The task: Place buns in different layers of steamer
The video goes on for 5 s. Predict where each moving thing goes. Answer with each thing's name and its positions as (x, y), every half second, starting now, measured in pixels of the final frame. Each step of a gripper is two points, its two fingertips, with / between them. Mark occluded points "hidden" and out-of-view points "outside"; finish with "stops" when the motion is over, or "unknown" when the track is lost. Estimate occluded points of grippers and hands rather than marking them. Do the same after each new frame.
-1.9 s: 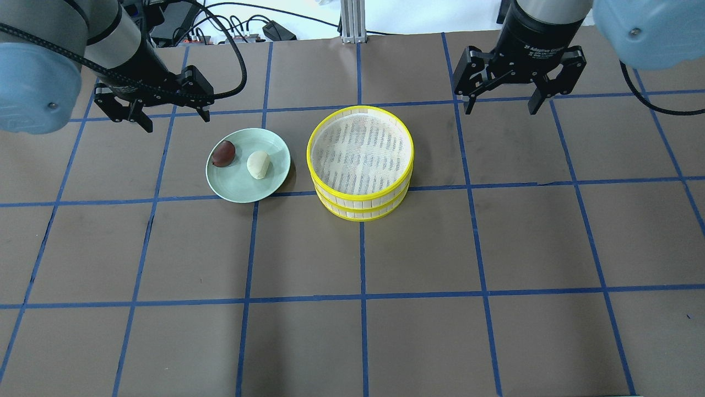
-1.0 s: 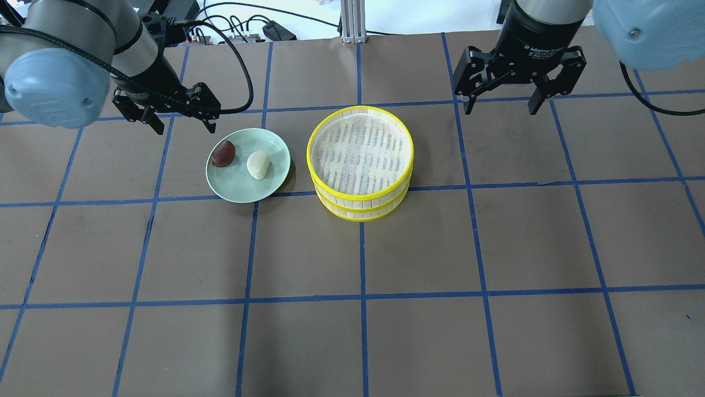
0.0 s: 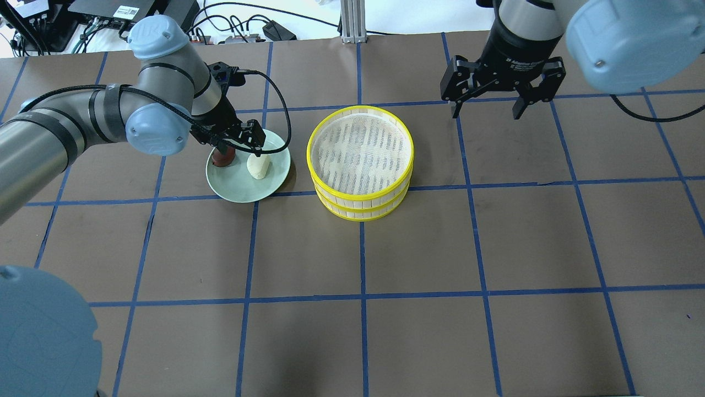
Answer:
white bun: (258, 164) (258, 164) (258, 164) (252, 164) (242, 155) (237, 153) (232, 151) (234, 150) (237, 149) (278, 151) (320, 152)
yellow-rimmed steamer layer: (360, 157) (360, 157) (360, 157) (360, 157) (360, 157) (360, 160) (359, 164) (375, 152) (395, 136) (431, 129) (466, 122)
robot's left gripper: (226, 152)/(260, 154) (237, 159)/(265, 161) (241, 161)/(268, 162) (253, 162)/(260, 162) (244, 150)/(247, 151) (235, 147)/(239, 147) (235, 146)/(238, 146) (235, 146)/(239, 146) (240, 144)/(244, 144) (281, 144)/(284, 144) (327, 147)/(330, 146)
robot's right gripper: (456, 114)/(512, 115) (406, 129)/(453, 130) (397, 144)/(439, 146) (395, 152)/(437, 154) (392, 153)/(431, 157) (396, 158)/(419, 160) (408, 161)/(412, 160) (425, 152)/(429, 151) (451, 130)/(456, 130) (531, 108)/(536, 107) (550, 105)/(555, 105)

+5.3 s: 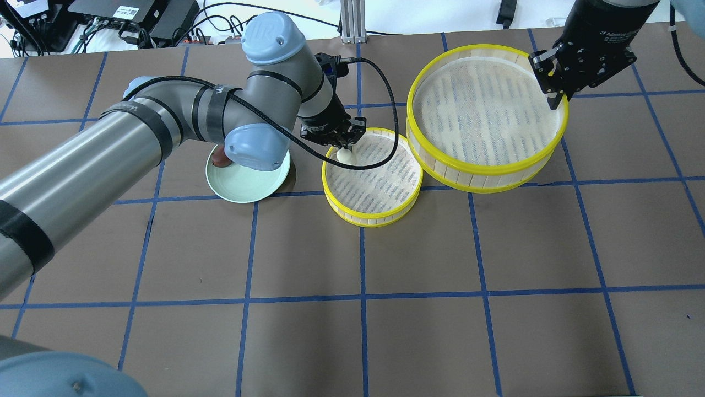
white bun: (344, 153) (345, 153) (344, 159) (359, 154) (378, 146) (378, 146) hidden hidden hidden hidden hidden
yellow-rimmed steamer layer: (487, 118) (497, 118) (501, 119) (500, 119) (493, 117) (442, 110) (382, 118) (379, 132) (376, 146) (374, 155) (374, 158)
robot's left gripper: (346, 149)/(349, 149) (350, 152)/(363, 151) (336, 148)/(375, 144) (337, 148)/(376, 143) (305, 135)/(345, 135) (234, 125)/(272, 127) (203, 134)/(240, 139) (206, 148)/(241, 154) (209, 154)/(242, 159) (218, 157)/(235, 160) (221, 154)/(225, 155)
robot's right gripper: (551, 105)/(557, 104) (563, 105)/(568, 104) (565, 105)/(570, 105) (565, 105)/(570, 105) (561, 105)/(567, 105) (505, 105)/(509, 105) (435, 120)/(439, 120) (425, 143)/(430, 143) (426, 149)/(430, 149) (425, 154)/(429, 154) (425, 158)/(429, 159)

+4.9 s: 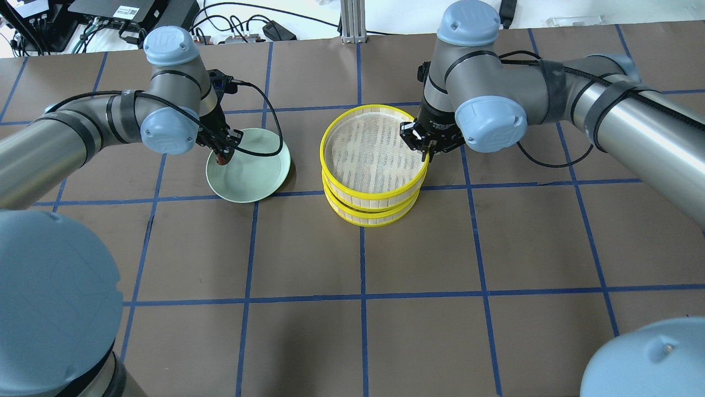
brown bun: (222, 153) (216, 150) (222, 145) (224, 141) (225, 140) (226, 138) (227, 137) (268, 122) (328, 128) (350, 138) (352, 154)
robot's left gripper: (222, 155)/(227, 156) (215, 151)/(220, 152) (221, 146)/(226, 146) (224, 142)/(228, 142) (224, 140)/(228, 141) (223, 141)/(228, 141) (225, 138)/(229, 139) (262, 122)/(267, 122) (333, 126)/(338, 126) (351, 138)/(355, 138) (343, 141)/(365, 139)
robot's right gripper: (425, 158)/(429, 158) (423, 159)/(427, 159) (423, 160)/(427, 160) (423, 162)/(427, 162) (422, 162)/(428, 163) (418, 160)/(433, 161) (421, 136)/(449, 139) (484, 112)/(527, 114) (507, 112)/(557, 112) stops

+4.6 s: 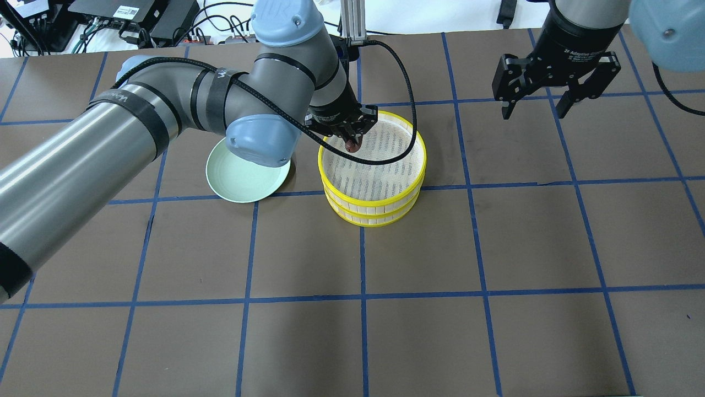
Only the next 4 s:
brown bun: (352, 141) (352, 159) (346, 177) stops
robot's left gripper: (351, 140)/(356, 140) (335, 139)/(372, 136) (331, 137)/(375, 133) (303, 124)/(347, 124) (230, 118)/(275, 117) (171, 120)/(221, 115) (157, 129)/(211, 122) stops
robot's right gripper: (507, 114)/(557, 114) (507, 115)/(557, 115) (507, 115)/(558, 115) (506, 114)/(557, 114) (505, 113)/(557, 113) (504, 113)/(556, 113) (495, 107)/(547, 108) stops

